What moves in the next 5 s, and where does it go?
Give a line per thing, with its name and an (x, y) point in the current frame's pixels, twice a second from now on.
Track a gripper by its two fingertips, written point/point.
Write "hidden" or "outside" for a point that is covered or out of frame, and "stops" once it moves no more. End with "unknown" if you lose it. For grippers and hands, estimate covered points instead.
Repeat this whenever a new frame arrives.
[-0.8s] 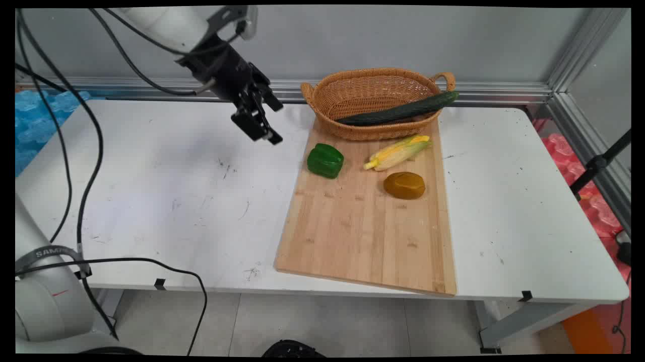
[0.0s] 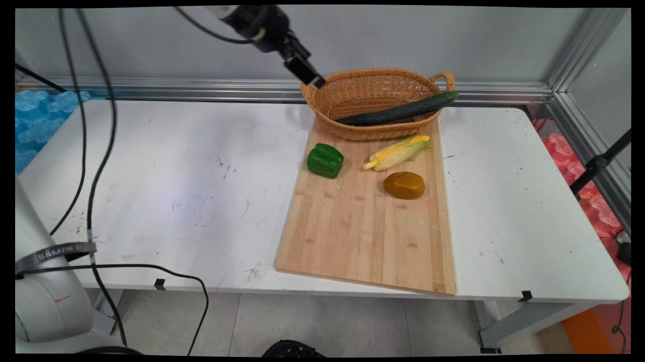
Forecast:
long dark green cucumber: (398, 112) (398, 112) (398, 112) (398, 112) (399, 112) (400, 111) (400, 103) (401, 93) (399, 101) (398, 110) (391, 133)
black robot gripper: (321, 84)/(308, 58) (357, 89)/(347, 70) (377, 104)/(371, 87) (382, 116)/(378, 99) (388, 125)/(384, 109) (390, 125)/(386, 110) (391, 115)/(387, 103) (391, 106)/(387, 92) (386, 115)/(383, 100) (381, 125)/(379, 108) (374, 149)/(372, 131)

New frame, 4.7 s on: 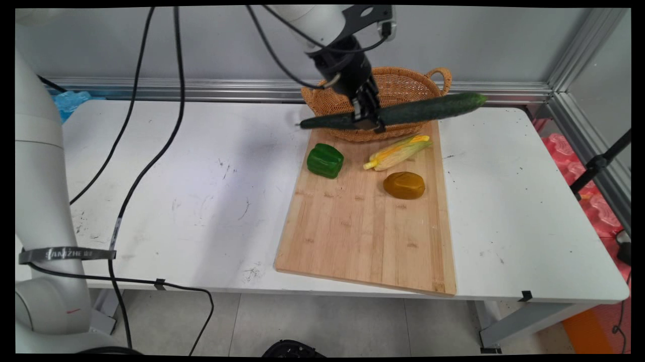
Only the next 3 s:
long dark green cucumber: (397, 114) (386, 150) (375, 186) (370, 216) (373, 229) (374, 233) (369, 238)
black robot gripper: (379, 130)/(377, 112) (369, 166)/(367, 148) (360, 203)/(357, 184) (356, 234)/(353, 215) (363, 246)/(359, 227) (365, 250)/(361, 231) (364, 252)/(360, 233)

